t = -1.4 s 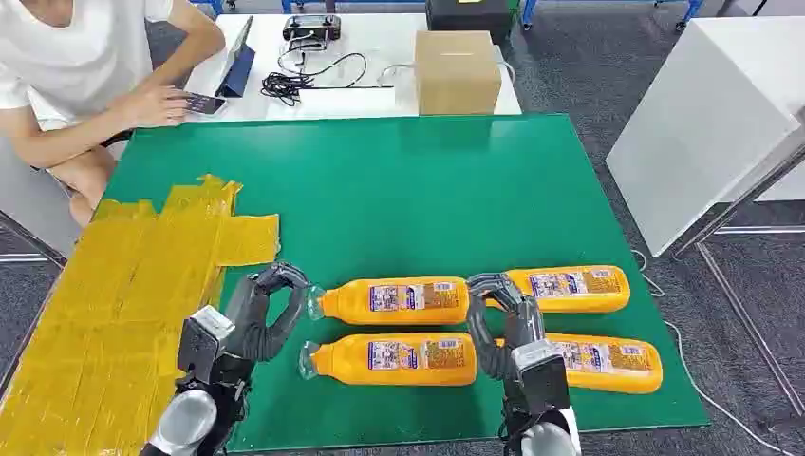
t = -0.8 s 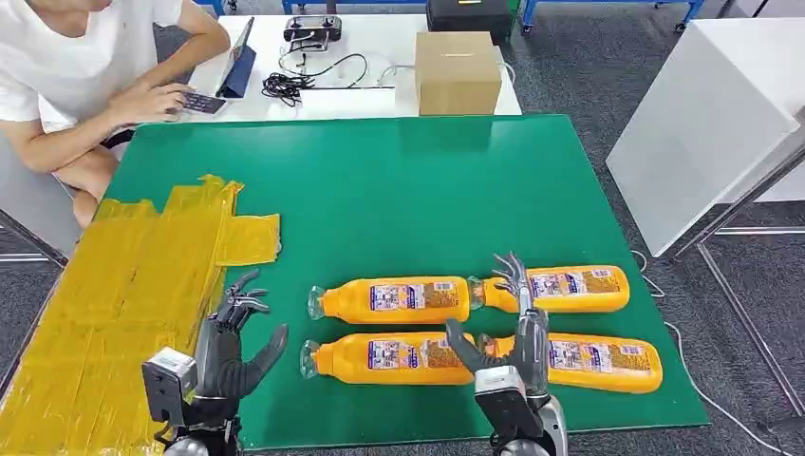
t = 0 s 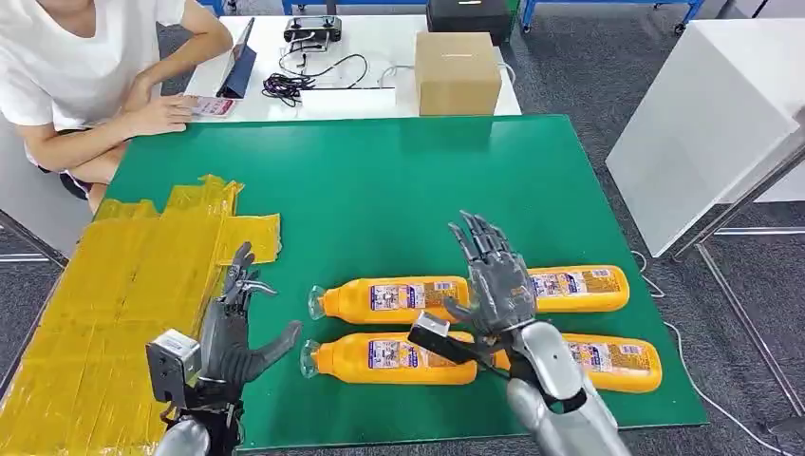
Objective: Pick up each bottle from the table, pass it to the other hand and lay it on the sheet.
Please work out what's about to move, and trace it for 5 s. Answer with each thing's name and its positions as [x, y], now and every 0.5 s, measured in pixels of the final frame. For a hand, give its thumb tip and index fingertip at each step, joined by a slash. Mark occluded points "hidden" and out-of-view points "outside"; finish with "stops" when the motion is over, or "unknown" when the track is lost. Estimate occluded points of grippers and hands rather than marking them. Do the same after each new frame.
orange bottle: [392, 301] [392, 301] [392, 301] [392, 301] [392, 300] [390, 287] [391, 288] [390, 287] [392, 276] [402, 209] [445, 174]
left robot hand: [298, 322]/[277, 293] [305, 317]/[283, 288] [312, 311]/[289, 283] [316, 309]/[293, 282] [319, 309]/[297, 283] [331, 317]/[312, 284] [339, 316]/[324, 278] [343, 310]/[327, 273] stops
right robot hand: [448, 301]/[450, 225] [435, 303]/[431, 230] [422, 305]/[412, 234] [414, 313]/[402, 242] [414, 321]/[402, 249] [415, 316]/[409, 249] [415, 311]/[407, 253] [419, 306]/[410, 253] [426, 299]/[418, 250] [428, 259]/[442, 200] [443, 236]/[482, 184]

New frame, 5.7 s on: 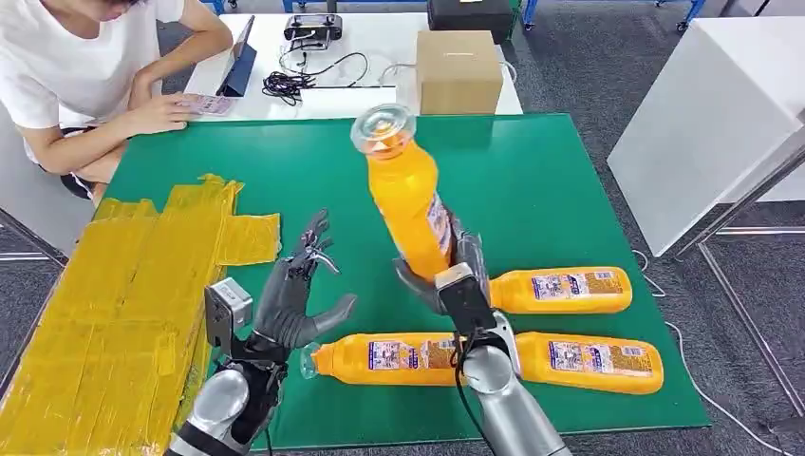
orange bottle: [407, 202] [377, 216] [368, 224] [362, 232] [328, 253] [314, 258] [312, 260] [329, 257] [387, 244] [436, 236] [411, 227]
left robot hand: [353, 296]/[338, 272] [346, 274]/[332, 275] [353, 279]/[337, 266] [362, 292]/[341, 251] [347, 291]/[318, 227] [336, 295]/[309, 227] [333, 296]/[309, 227] [329, 294]/[306, 230] [322, 283]/[302, 235] [320, 280]/[302, 232] [322, 279]/[305, 228]
right robot hand: [398, 262]/[440, 209] [375, 279]/[412, 221] [369, 287]/[403, 227] [367, 295]/[395, 230] [354, 311]/[358, 233] [341, 310]/[342, 236] [338, 311]/[338, 238] [351, 309]/[360, 235] [399, 297]/[430, 220] [428, 283]/[475, 212] [408, 275]/[446, 218]

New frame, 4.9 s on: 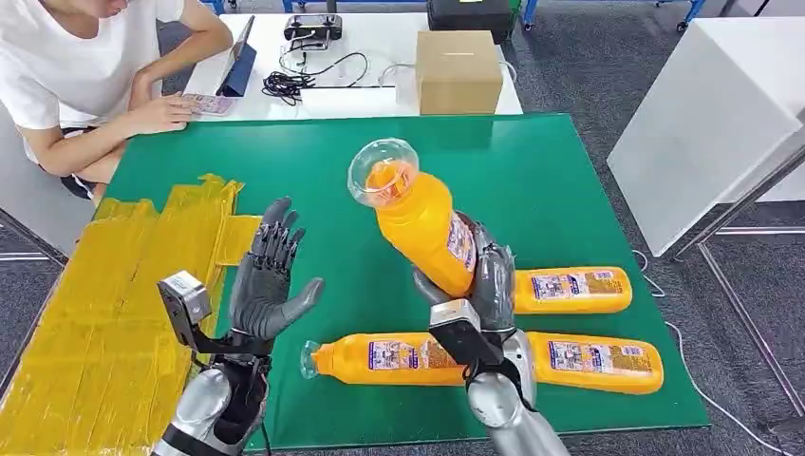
orange bottle: [421, 223] [342, 252] [289, 262] [284, 262] [279, 270] [246, 253] [213, 236] [190, 236] [184, 261] [180, 282] [180, 285]
left robot hand: [321, 280]/[304, 229] [330, 277]/[312, 223] [327, 280]/[316, 220] [323, 280]/[312, 222] [321, 287]/[317, 244] [284, 275]/[282, 221] [248, 262]/[247, 198] [230, 256]/[223, 193] [241, 261]/[216, 214] [252, 264]/[212, 227] [249, 270]/[214, 208]
right robot hand: [415, 271]/[457, 214] [366, 302]/[377, 241] [333, 312]/[336, 241] [327, 311]/[330, 239] [323, 317]/[327, 249] [347, 317]/[371, 236] [371, 316]/[415, 223] [385, 317]/[436, 217] [385, 320]/[422, 221] [391, 334]/[407, 240] [421, 381]/[394, 307]

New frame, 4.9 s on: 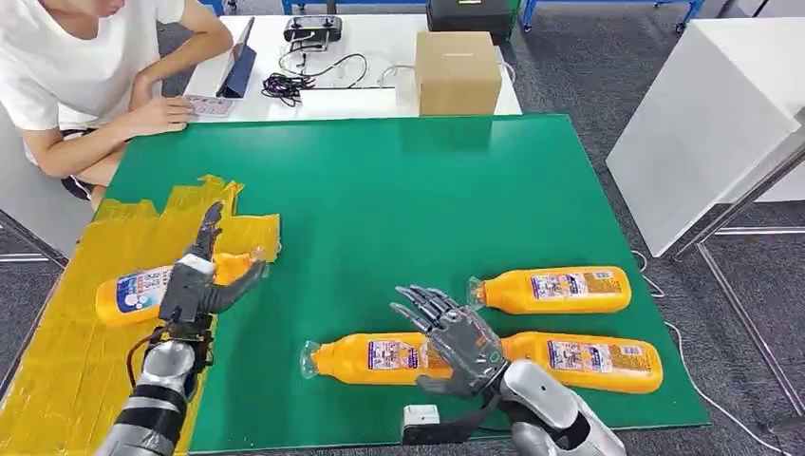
orange bottle: [180, 285] [180, 285] [180, 285] [180, 285] [180, 285] [165, 283] [181, 170] [191, 102] stops
orange bottle: [392, 359] [394, 354] [391, 324] [391, 305] [402, 242] [449, 215] [393, 222] [329, 235] [273, 260] [257, 255] [241, 250]
left robot hand: [263, 263]/[220, 207] [194, 299]/[190, 214] [213, 308]/[228, 214] [229, 309]/[249, 215] [226, 315]/[268, 223] [307, 316]/[302, 246] [323, 311]/[321, 244] [314, 290]/[315, 234] [295, 276]/[299, 225] [284, 266]/[276, 223] [274, 256]/[254, 221]
right robot hand: [418, 380]/[391, 305] [436, 384]/[407, 315] [433, 354]/[412, 296] [428, 336]/[415, 282] [423, 300]/[445, 244] [441, 285]/[484, 237] [397, 291]/[433, 237] [346, 300]/[372, 240] [315, 321]/[328, 253] [313, 328]/[333, 250] [311, 336]/[339, 247]
human hand on the left: [176, 98]/[196, 106] [147, 60]/[158, 58] [142, 61]/[153, 54] [142, 64]/[153, 57] [148, 91]/[156, 107] [136, 287]/[121, 297] [171, 185]/[182, 198] [186, 119]/[212, 138] [167, 96]/[180, 109] stops
human hand on the right: [148, 102]/[132, 120] [153, 116]/[134, 126] [154, 120]/[136, 129] [155, 122]/[136, 130] [155, 117]/[136, 127] [153, 118]/[136, 127] [153, 117]/[137, 126] [153, 114]/[137, 124] [152, 103]/[136, 118] stops

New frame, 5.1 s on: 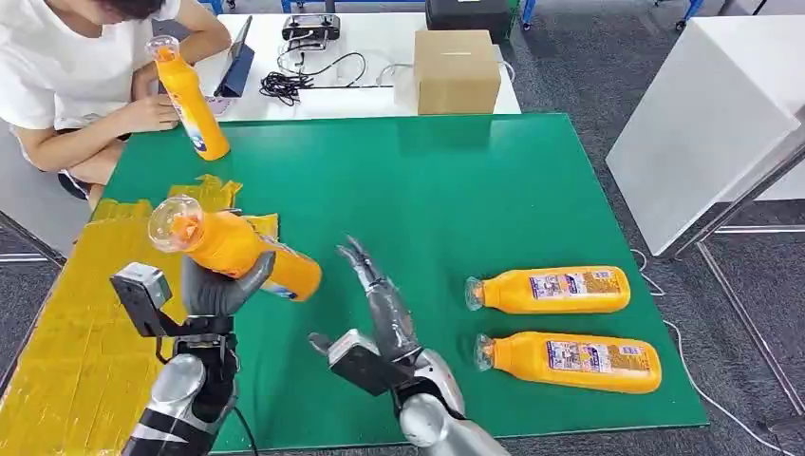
orange bottle: [238, 249] [208, 249] [211, 286] [231, 279] [254, 259] [265, 260] [234, 270] [76, 168] [97, 152] [119, 137] [136, 125]
orange bottle: [552, 290] [552, 290] [552, 290] [552, 290] [552, 290] [552, 290] [552, 290] [552, 290] [549, 284] [546, 279] [544, 264]
left robot hand: [272, 254]/[249, 220] [245, 277]/[237, 218] [244, 312]/[252, 254] [248, 318]/[247, 249] [254, 307]/[231, 244] [268, 283]/[206, 220] [224, 262]/[160, 208] [237, 261]/[180, 202] [252, 259]/[199, 200] [267, 257]/[218, 199] [282, 259]/[237, 200]
right robot hand: [311, 338]/[340, 247] [418, 302]/[468, 228] [489, 285]/[555, 225] [498, 277]/[566, 215] [500, 281]/[561, 206] [509, 300]/[546, 210] [575, 275]/[585, 217] [570, 296]/[580, 244] [555, 297]/[563, 248] [540, 299]/[547, 251] [528, 291]/[539, 244]
human hand on the left: [166, 99]/[179, 110] [167, 101]/[180, 111] [167, 99]/[181, 110] [164, 93]/[178, 104] [161, 113]/[176, 124] [165, 185]/[180, 194] [211, 223]/[180, 261] [85, 118]/[132, 141] [114, 111]/[150, 129] [143, 104]/[168, 117] [166, 98]/[182, 107]
human hand on the right: [152, 101]/[136, 118] [152, 101]/[136, 118] [152, 101]/[136, 118] [152, 101]/[136, 118] [154, 105]/[137, 120] [159, 116]/[141, 123] [160, 117]/[141, 123] [159, 117]/[141, 123] [157, 112]/[141, 122] [156, 107]/[141, 121] [155, 103]/[141, 120]

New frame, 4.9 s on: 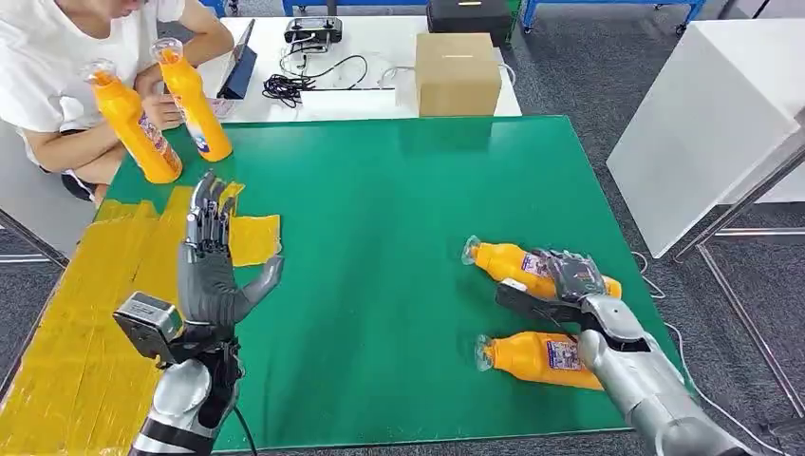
orange bottle: [543, 275] [545, 221] [527, 192] [427, 211] [357, 233] [305, 245] [289, 242] [277, 243] [248, 236] [228, 234] [192, 241]
left robot hand: [279, 256]/[233, 198] [295, 273]/[253, 211] [319, 281]/[284, 218] [338, 277]/[315, 211] [341, 272]/[325, 206] [340, 268]/[331, 203] [329, 265]/[328, 212] [314, 256]/[305, 216] [283, 240]/[268, 203] [265, 256]/[265, 200] [244, 264]/[235, 209]
right robot hand: [528, 300]/[533, 253] [528, 256]/[561, 206] [504, 234]/[558, 187] [416, 256]/[459, 202] [359, 282]/[387, 217] [318, 298]/[334, 223] [307, 299]/[318, 220] [303, 301]/[319, 222] [323, 309]/[353, 211] [379, 291]/[436, 192] [418, 280]/[482, 182]

